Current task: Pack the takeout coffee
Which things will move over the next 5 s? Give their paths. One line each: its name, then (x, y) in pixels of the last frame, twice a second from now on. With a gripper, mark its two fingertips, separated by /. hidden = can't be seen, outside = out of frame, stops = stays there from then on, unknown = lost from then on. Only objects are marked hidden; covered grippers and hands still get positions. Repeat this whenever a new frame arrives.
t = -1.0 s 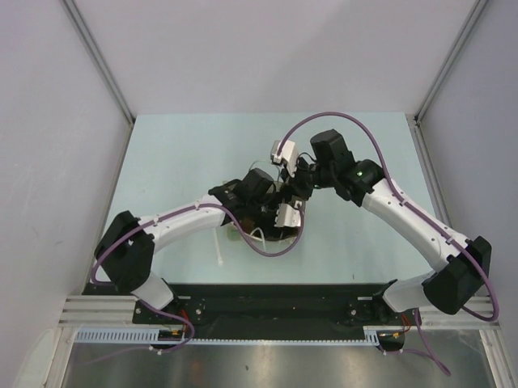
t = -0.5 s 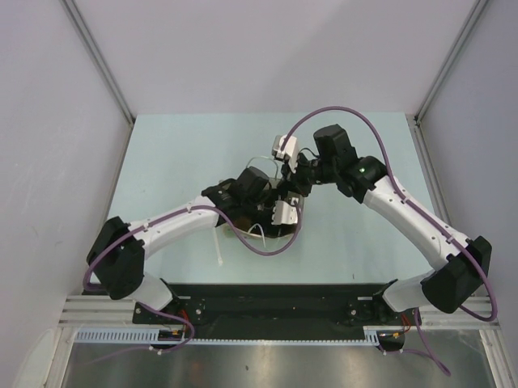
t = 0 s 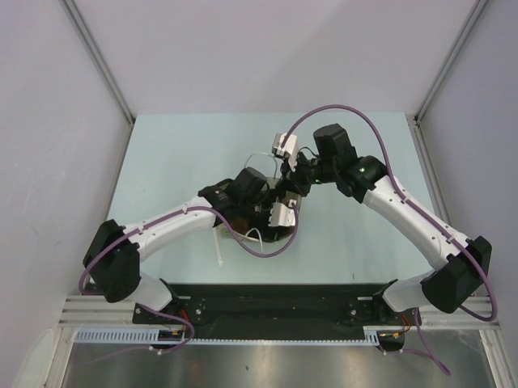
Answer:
green patterned paper bag: (261, 211) (262, 210) (263, 210) (262, 208) (262, 208) (264, 206) (267, 203) (269, 203) (270, 205) stops
white wrapped straw: (215, 233) (215, 233) (215, 233) (215, 233) (215, 233) (215, 233) (215, 233) (215, 233) (206, 204) hidden hidden
robot's left gripper: (276, 207)/(272, 235) (275, 207)/(271, 235) (282, 193)/(279, 224) (275, 172)/(276, 204) (257, 143)/(268, 171) (177, 155)/(205, 155) (197, 209)/(215, 204) (209, 210)/(217, 208) (206, 195)/(206, 195) (219, 92)/(219, 92) (277, 168)/(277, 168)
robot's right gripper: (277, 186)/(277, 186) (282, 186)/(282, 186) (284, 184)/(284, 184) (287, 184)/(287, 184) (288, 184)/(288, 184) (291, 183)/(291, 183) (296, 183)/(296, 183) (297, 183)/(297, 183) (297, 185)/(297, 185) (297, 188)/(297, 188) (295, 190)/(295, 190)

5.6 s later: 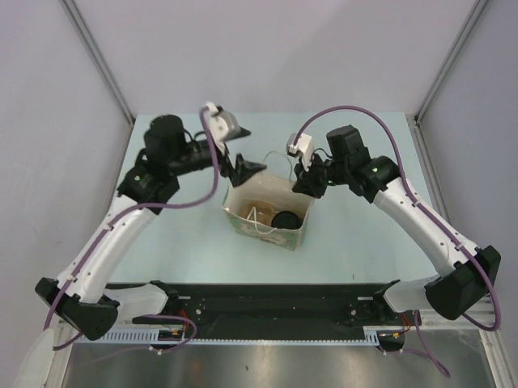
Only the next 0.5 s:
robot's left gripper: (251, 134)/(266, 164) (200, 111)/(223, 123)
robot's right gripper: (293, 189)/(294, 188) (290, 185)/(300, 166)

